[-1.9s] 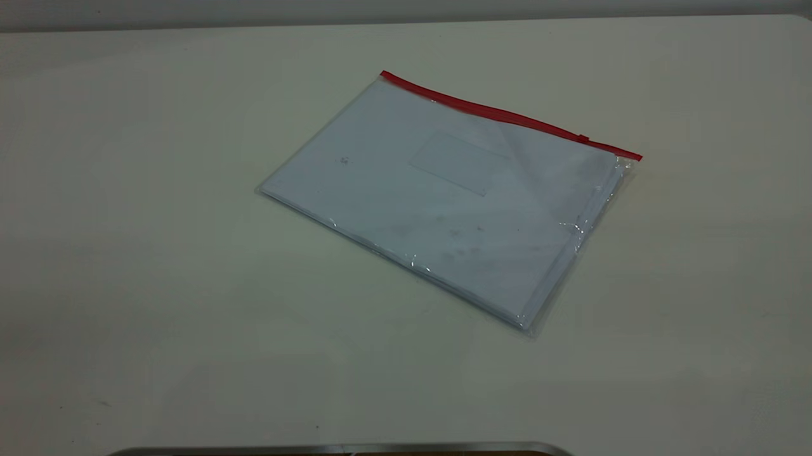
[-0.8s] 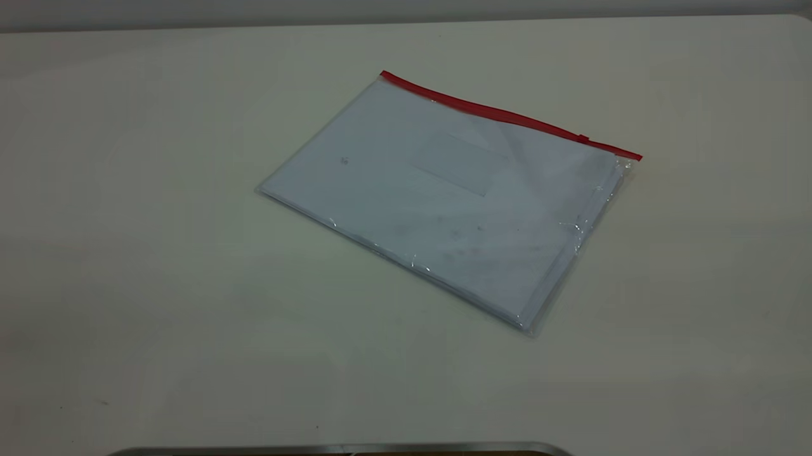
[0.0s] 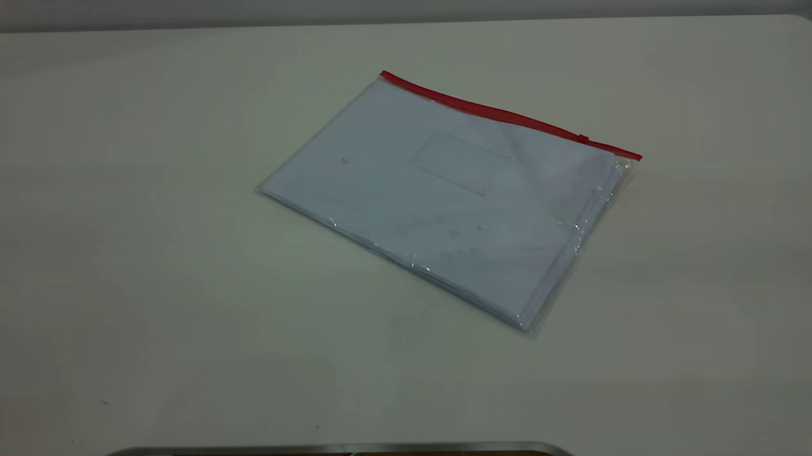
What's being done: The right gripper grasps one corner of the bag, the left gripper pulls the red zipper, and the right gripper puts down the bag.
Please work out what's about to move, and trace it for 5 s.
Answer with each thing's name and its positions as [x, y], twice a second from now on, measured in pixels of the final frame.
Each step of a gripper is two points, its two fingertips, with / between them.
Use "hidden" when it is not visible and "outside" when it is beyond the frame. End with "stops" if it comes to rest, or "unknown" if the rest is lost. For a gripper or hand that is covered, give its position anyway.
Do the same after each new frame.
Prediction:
robot's right gripper: outside outside [795, 28]/outside [620, 108]/[662, 121] [610, 146]/[641, 163] [615, 171]/[647, 188] [605, 164]/[635, 176] [581, 160]/[604, 172] [572, 139]/[588, 151] [566, 144]/[578, 153] [567, 156]/[568, 156]

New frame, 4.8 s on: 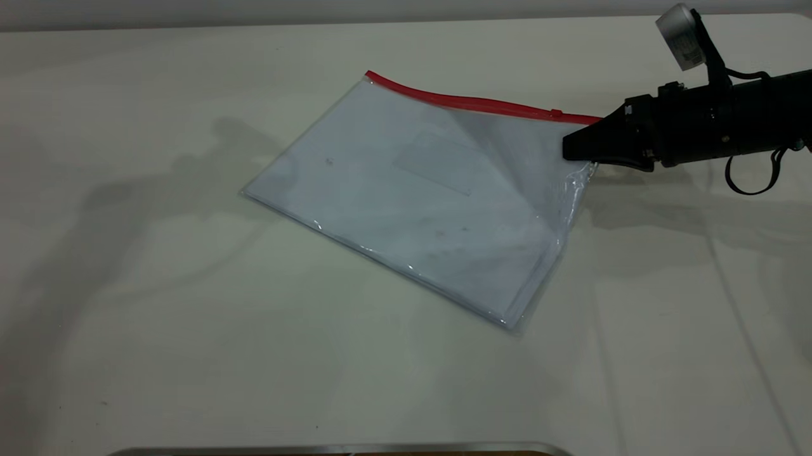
clear document bag with red zipper: [436, 187] [461, 195] [426, 225] [355, 222] [309, 183] [305, 179] [306, 179] [307, 178] [311, 177] [355, 158] [440, 141]
robot's left gripper: outside outside [322, 13]/[345, 33] outside/[362, 30] [352, 9]/[361, 40] [371, 9]/[379, 35] [378, 18]/[384, 36] [379, 22]/[383, 32] [377, 28]/[378, 31] [378, 23]/[379, 26] [353, 39]/[353, 42]
robot's right gripper: [568, 149]/[570, 151] [578, 136]/[579, 136] [556, 136]/[557, 135] [453, 107]/[453, 106] [410, 59]/[410, 58] [409, 58]/[410, 57] [409, 58]/[409, 57] [409, 58]/[409, 57] [409, 58]/[409, 57] [463, 30]/[464, 30] [572, 1]/[572, 1]

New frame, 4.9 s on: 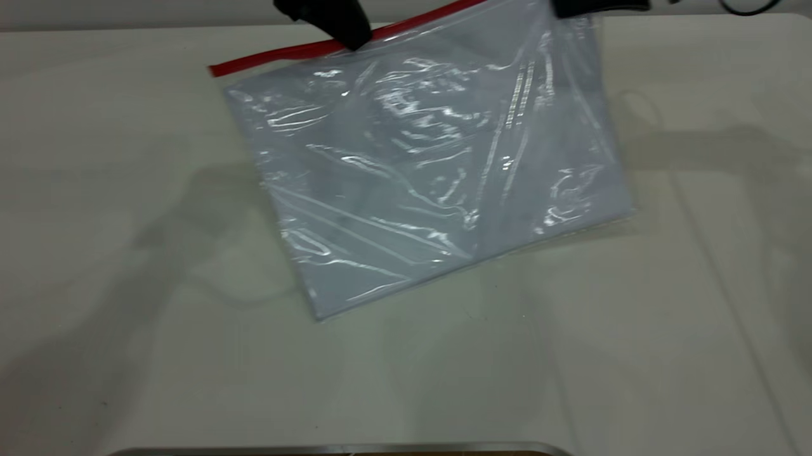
clear document bag with red zipper: [433, 141] [476, 146] [486, 147] [492, 184] [494, 193] stops
robot's left gripper: [360, 34]/[361, 37] [317, 57]/[318, 60] [309, 59]/[310, 62] [309, 28]/[326, 50] outside outside outside outside outside outside outside
robot's right gripper: [558, 3]/[558, 3] [599, 20]/[600, 20] [603, 24]/[605, 25] [603, 14]/[629, 25] outside outside outside outside outside outside outside

